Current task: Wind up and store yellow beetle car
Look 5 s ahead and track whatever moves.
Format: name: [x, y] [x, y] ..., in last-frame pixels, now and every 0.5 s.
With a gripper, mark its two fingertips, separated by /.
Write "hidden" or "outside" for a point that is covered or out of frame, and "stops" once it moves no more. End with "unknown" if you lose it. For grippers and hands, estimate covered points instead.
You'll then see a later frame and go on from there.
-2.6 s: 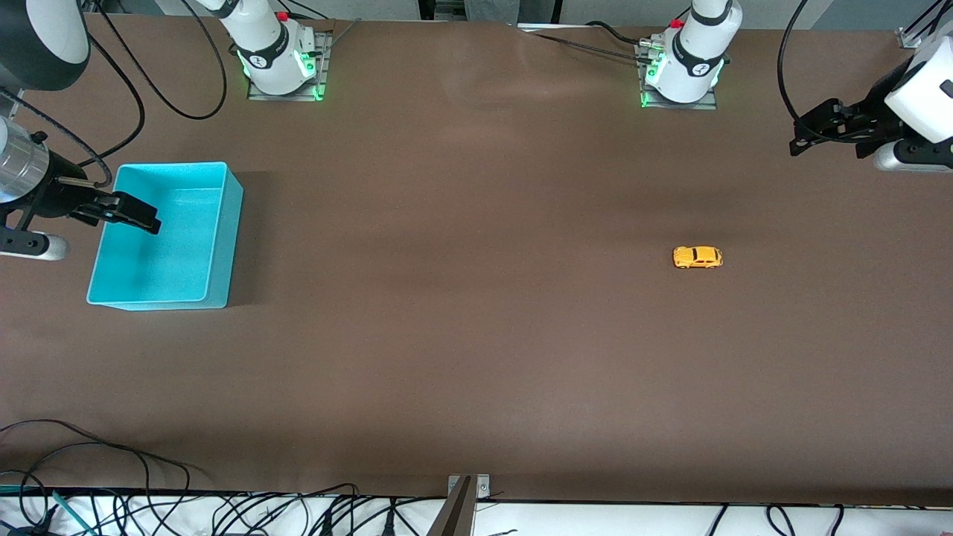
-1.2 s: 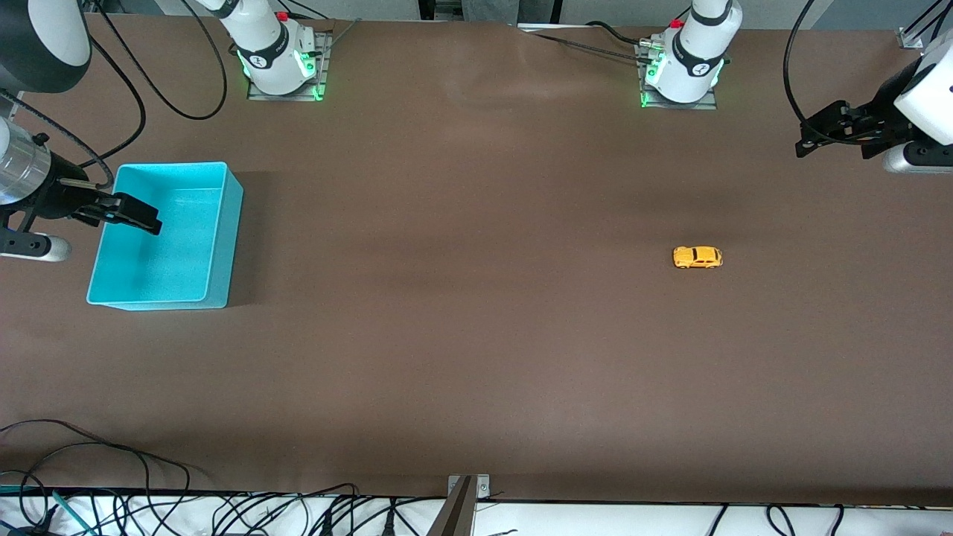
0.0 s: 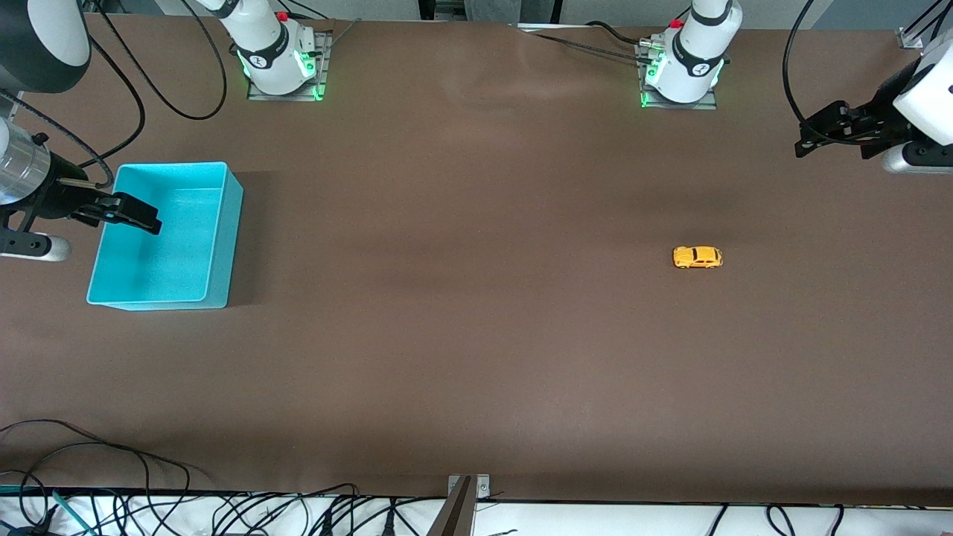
robot's left gripper: [800, 150]/[860, 152] [796, 149]/[857, 151] [786, 169]/[843, 170] [770, 178]/[824, 178] [755, 206]/[805, 205] [737, 225]/[783, 224] [719, 227]/[761, 226] [701, 226]/[740, 229] [700, 216]/[733, 239] [703, 227]/[717, 263] [699, 232]/[706, 267]

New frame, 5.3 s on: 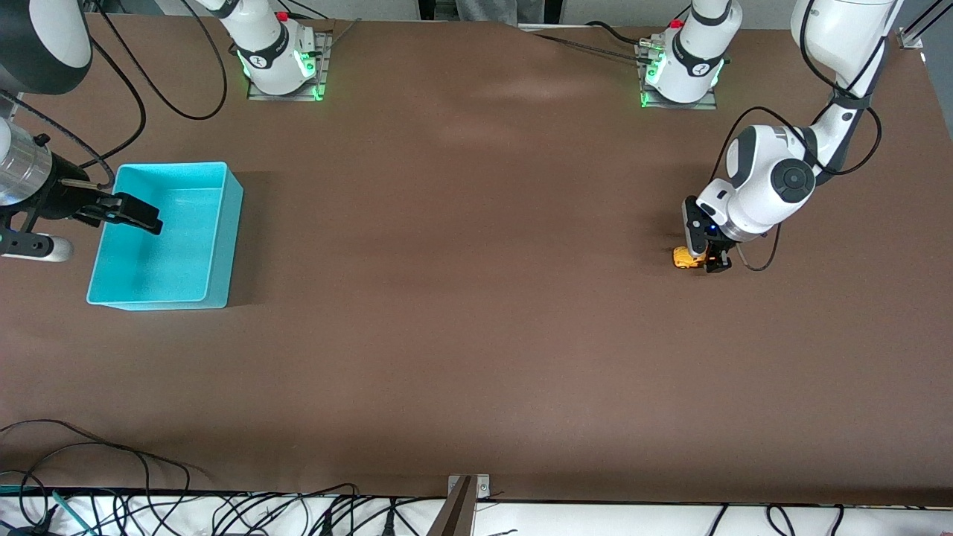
yellow beetle toy car: [697, 258] [695, 255] [694, 255] [707, 256] [719, 257] [743, 259] [752, 260] [697, 256] [638, 251] [492, 245] [368, 241]
robot's left gripper: [697, 234]/[703, 265] [699, 246]/[700, 262] [697, 247]/[698, 263] [698, 247]/[699, 263] [722, 249]/[722, 266] [751, 251]/[752, 268] [755, 252]/[757, 269] [752, 249]/[754, 278] [754, 249]/[758, 284] [770, 253]/[776, 289] [799, 242]/[810, 281]

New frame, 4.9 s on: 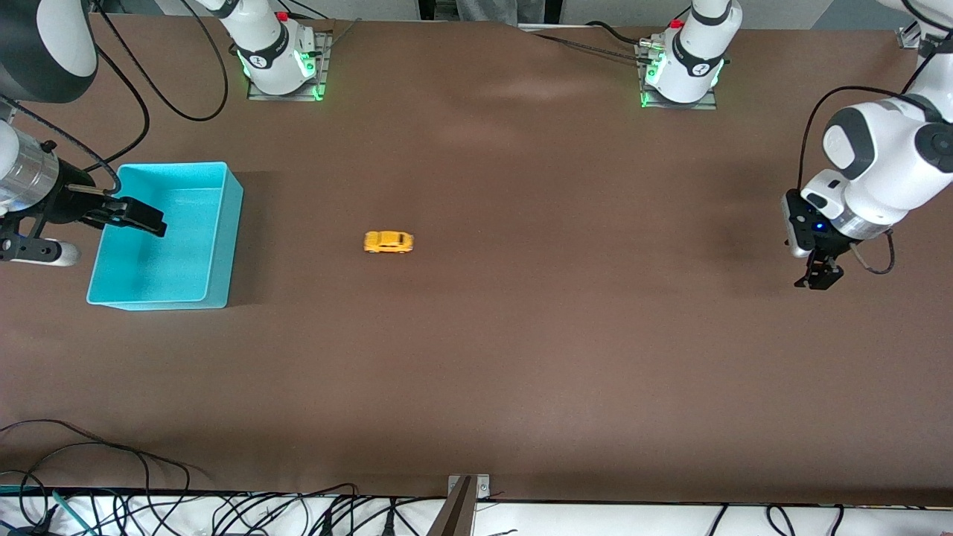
yellow beetle toy car: [389, 241] [303, 240] [266, 240] [258, 240] stops
robot's left gripper: [791, 246]/[801, 284] [821, 235]/[835, 275] [855, 207]/[877, 254] [887, 157]/[933, 205] [838, 138]/[901, 164] [815, 136]/[879, 147] [816, 142]/[880, 150] [812, 142]/[875, 151] [804, 137]/[866, 139] stops
robot's right gripper: [106, 224]/[160, 230] [118, 226]/[171, 232] [150, 234]/[202, 225] [180, 265]/[218, 233] [215, 282]/[232, 240] [238, 271]/[244, 231] [251, 264]/[255, 226] [256, 262]/[260, 225] [258, 260]/[262, 224] [261, 254]/[264, 230] [262, 250]/[263, 235]

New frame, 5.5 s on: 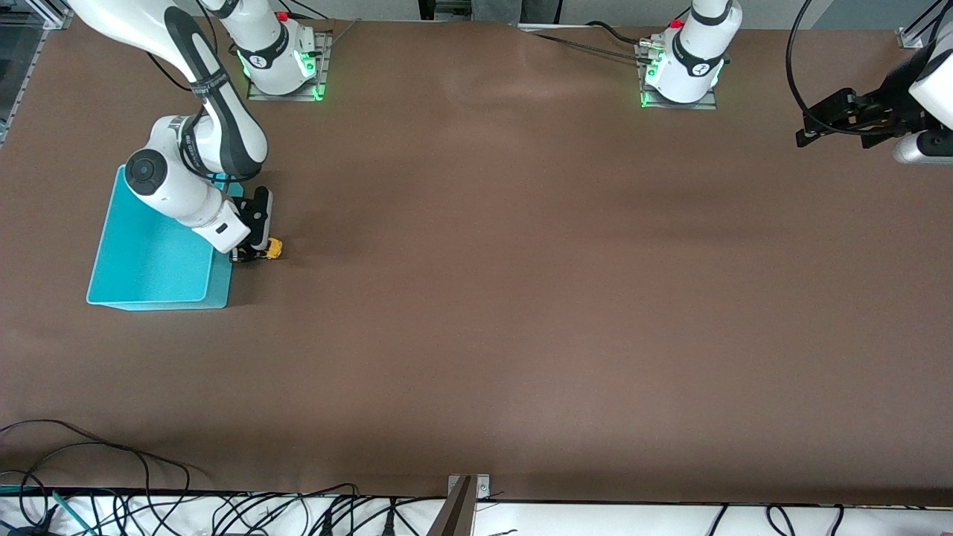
yellow beetle toy car: [259, 247] [237, 235] [215, 224] [196, 228] [177, 232] [176, 234] [185, 237] stops
robot's right gripper: [263, 251]/[265, 236] [276, 240]/[279, 224] [213, 233]/[217, 215] [160, 233]/[164, 216] [164, 242]/[167, 226] [178, 240]/[181, 224] [183, 245]/[186, 223] [160, 256]/[169, 223] [128, 251]/[156, 220] [117, 242]/[164, 229] [95, 235]/[150, 230]

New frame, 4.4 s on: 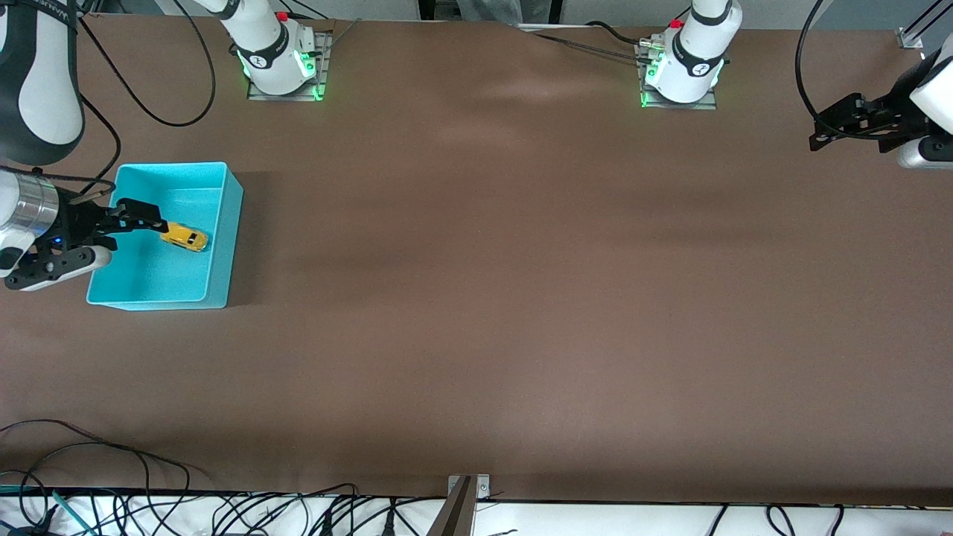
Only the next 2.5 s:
robot's right gripper: [119, 244]/[164, 226] [99, 240]/[152, 232] [88, 216]/[145, 216] [85, 223]/[141, 225] stops

